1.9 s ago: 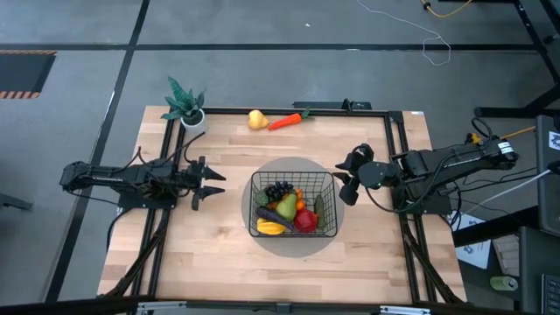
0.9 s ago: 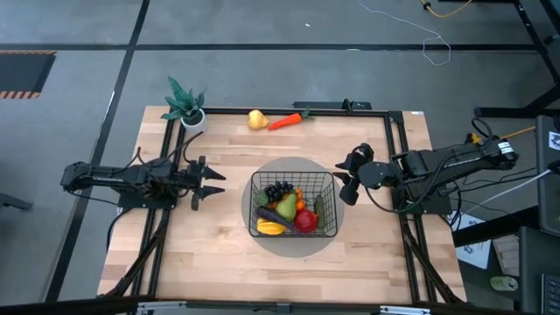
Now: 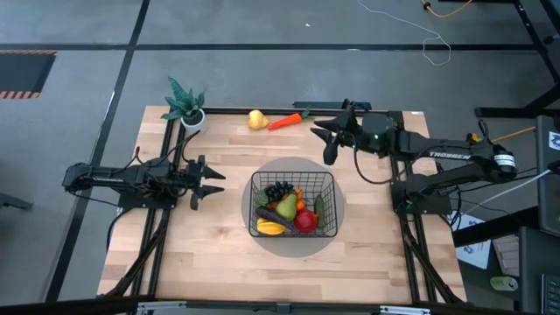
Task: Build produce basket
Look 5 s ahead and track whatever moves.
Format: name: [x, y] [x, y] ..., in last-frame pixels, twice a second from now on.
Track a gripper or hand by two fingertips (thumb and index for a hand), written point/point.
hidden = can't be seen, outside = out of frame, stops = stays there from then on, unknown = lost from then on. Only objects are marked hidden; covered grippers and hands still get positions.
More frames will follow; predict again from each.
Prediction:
orange carrot: [290, 120] [290, 120] [290, 120] [290, 121] [290, 121] [290, 121] [296, 124] [306, 131] [306, 136] [301, 138] [300, 139]
human hand: outside outside outside outside outside [310, 291]/[307, 277] [317, 294]/[316, 281] [320, 301]/[321, 289] [320, 307]/[321, 295] outside outside
robot's right gripper: [311, 128]/[314, 122] [289, 96]/[292, 90] [292, 107]/[295, 101] [283, 118]/[286, 113] [280, 125]/[281, 119] [287, 124]/[288, 119] [294, 128]/[295, 123] [310, 139]/[310, 134] [305, 142]/[305, 137] [298, 141]/[298, 136] [305, 152]/[305, 147]

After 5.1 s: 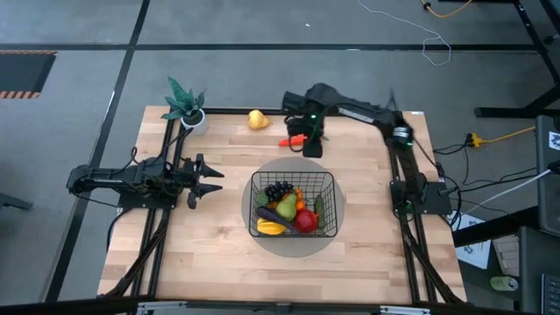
orange carrot: [300, 139] [300, 139] [300, 139] [300, 140] [302, 140] [303, 147] [299, 164] [298, 177] [301, 186] [304, 195] [304, 195]
robot's right gripper: [310, 150]/[310, 144] [296, 148]/[296, 142] [290, 134]/[293, 124] [301, 138]/[303, 128] [305, 146]/[305, 136] [310, 149]/[311, 145] [304, 140]/[306, 135] [299, 197]/[299, 192] [301, 200]/[303, 183] [300, 174]/[306, 154] [281, 128]/[291, 109]

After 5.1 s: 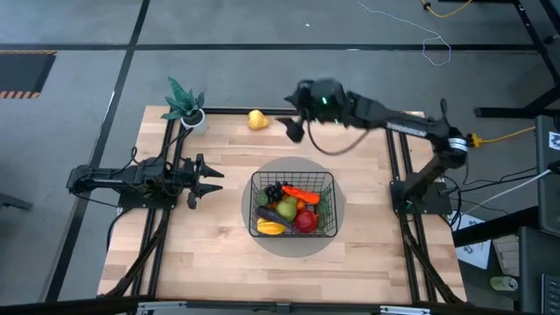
yellow pear: [258, 120] [258, 120] [258, 120] [259, 121] [253, 133] [245, 147] [242, 153] [242, 148] [246, 139] [264, 151] [295, 186]
human hand: outside [285, 302]/[290, 288] [273, 303]/[277, 289] [274, 303]/[278, 291] outside outside outside outside outside outside outside
robot's right gripper: [277, 120]/[285, 101] [254, 107]/[263, 93] [247, 112]/[259, 101] [251, 116]/[262, 106] [248, 139]/[255, 128] [245, 156]/[247, 142] [243, 159]/[245, 145] [242, 155]/[244, 146] [245, 143]/[247, 133] [265, 155]/[267, 144] [300, 189]/[300, 177]

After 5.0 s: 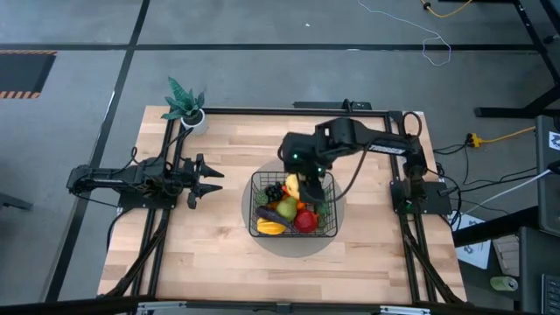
yellow pear: [295, 186] [297, 205] [295, 214] stops
robot's right gripper: [300, 189]/[300, 177] [304, 210]/[303, 193] [304, 210]/[303, 192] [302, 201]/[300, 182] [293, 189]/[291, 169] [298, 190]/[299, 171] [311, 192]/[312, 173] [322, 193]/[325, 175] [332, 195]/[336, 179] [332, 201]/[332, 186] [341, 201]/[339, 185]

